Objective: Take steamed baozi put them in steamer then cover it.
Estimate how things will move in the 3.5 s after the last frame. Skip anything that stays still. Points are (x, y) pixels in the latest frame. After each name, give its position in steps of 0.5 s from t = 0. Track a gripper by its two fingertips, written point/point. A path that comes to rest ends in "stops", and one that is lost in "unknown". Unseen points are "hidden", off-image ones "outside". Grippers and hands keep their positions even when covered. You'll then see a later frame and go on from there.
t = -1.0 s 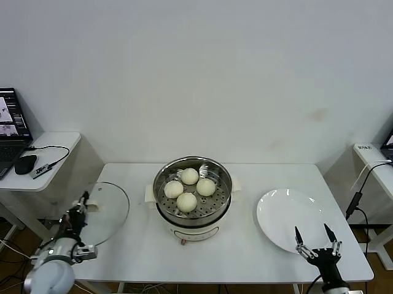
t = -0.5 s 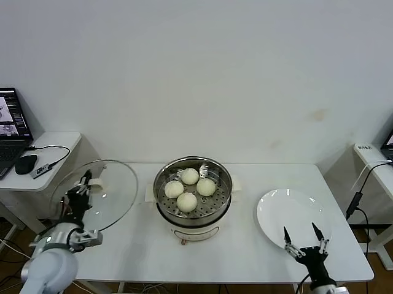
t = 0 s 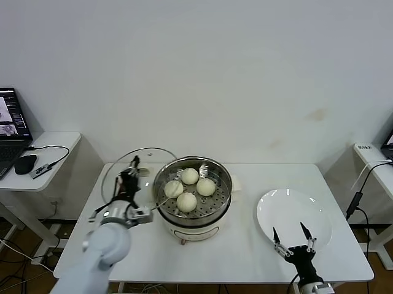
glass lid with white handle: (141, 181) (173, 176) (188, 183) (190, 185) (192, 186) stops
robot's left gripper: (136, 156)/(137, 157) (169, 152)/(170, 153) (187, 157)/(187, 159) (194, 160)/(194, 162) (193, 161)/(194, 163) (191, 156)/(193, 170) (187, 160)/(192, 179) (129, 171)/(155, 186)
robot's right gripper: (301, 222)/(275, 226) (293, 224)/(268, 229) (290, 226)/(265, 230) (288, 227)/(264, 231) (286, 227)/(262, 232) (285, 228)/(261, 233) (285, 230)/(261, 235) (288, 230)/(263, 237)

